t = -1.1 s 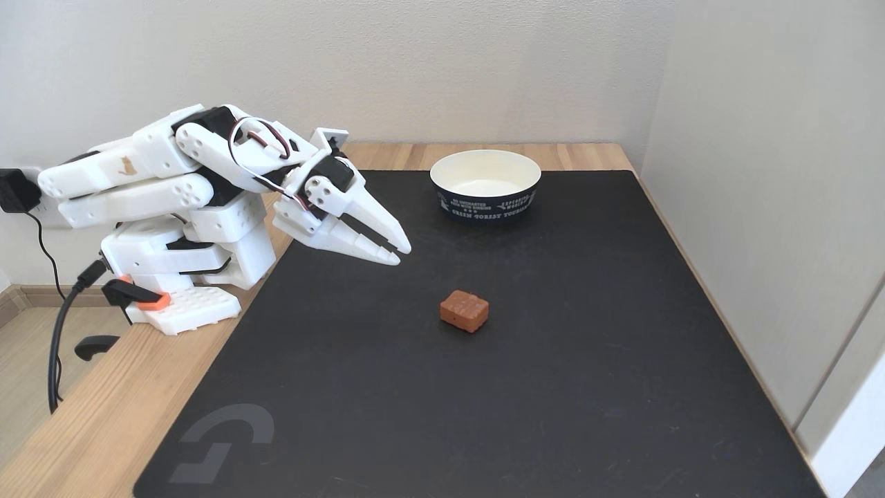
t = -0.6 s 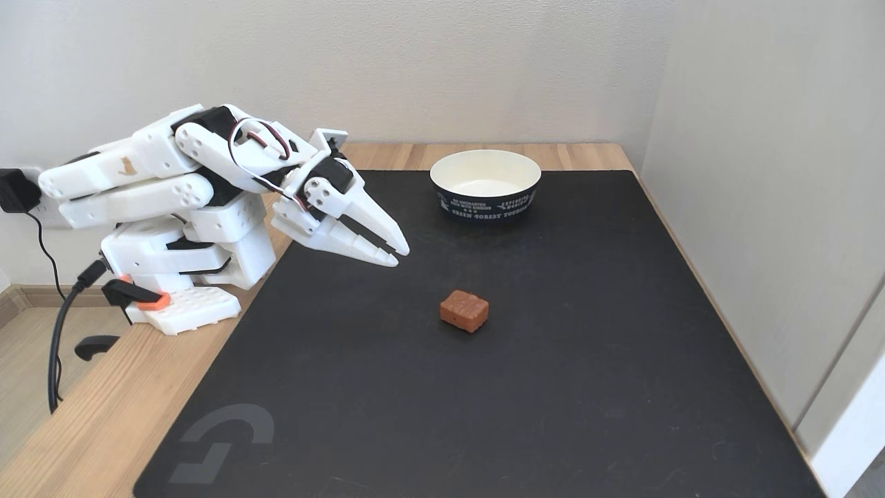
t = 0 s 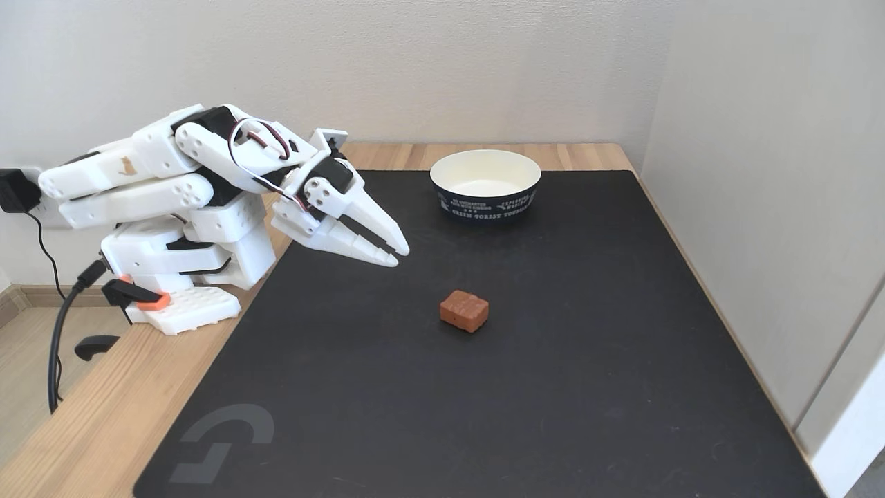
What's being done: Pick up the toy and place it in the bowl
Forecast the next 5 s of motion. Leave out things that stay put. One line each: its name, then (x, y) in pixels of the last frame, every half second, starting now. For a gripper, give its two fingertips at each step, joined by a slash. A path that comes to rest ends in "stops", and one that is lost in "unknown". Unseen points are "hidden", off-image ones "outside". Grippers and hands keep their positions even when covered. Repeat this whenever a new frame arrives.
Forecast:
brown toy block: (465, 311) (465, 311) (465, 311) (465, 311) (465, 311) (465, 311) (462, 315) (463, 287) (472, 206) (481, 124) (485, 162)
gripper: (400, 262)/(401, 261) (400, 262)/(401, 261) (402, 263)/(418, 244) (396, 259)/(426, 224) (402, 231)/(453, 200) (435, 316)/(483, 295) (427, 334)/(464, 319) (434, 334)/(441, 332) (493, 204)/(498, 200) (474, 136)/(477, 132) (468, 160)/(471, 155)

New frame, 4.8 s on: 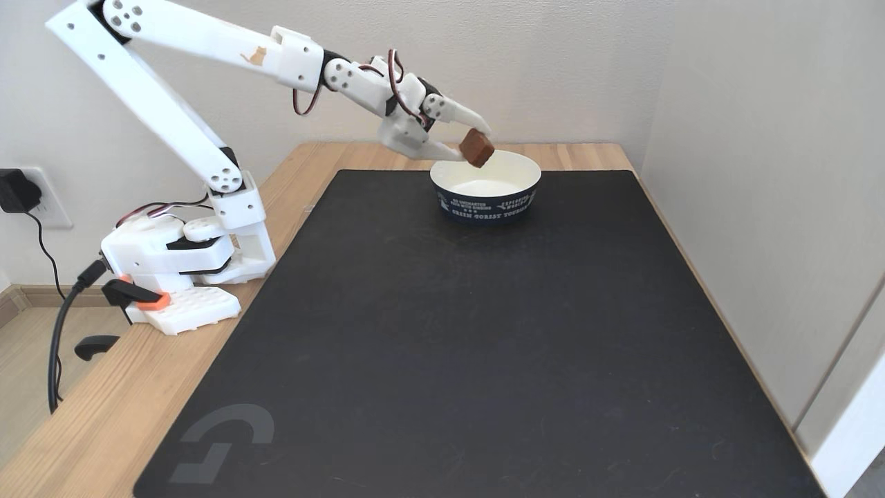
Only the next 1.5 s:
brown toy block: (476, 148) (499, 184) (487, 184) (487, 184)
gripper: (471, 157)/(474, 153) (465, 161)/(475, 147) (470, 155)/(471, 154) (429, 213)/(430, 213)

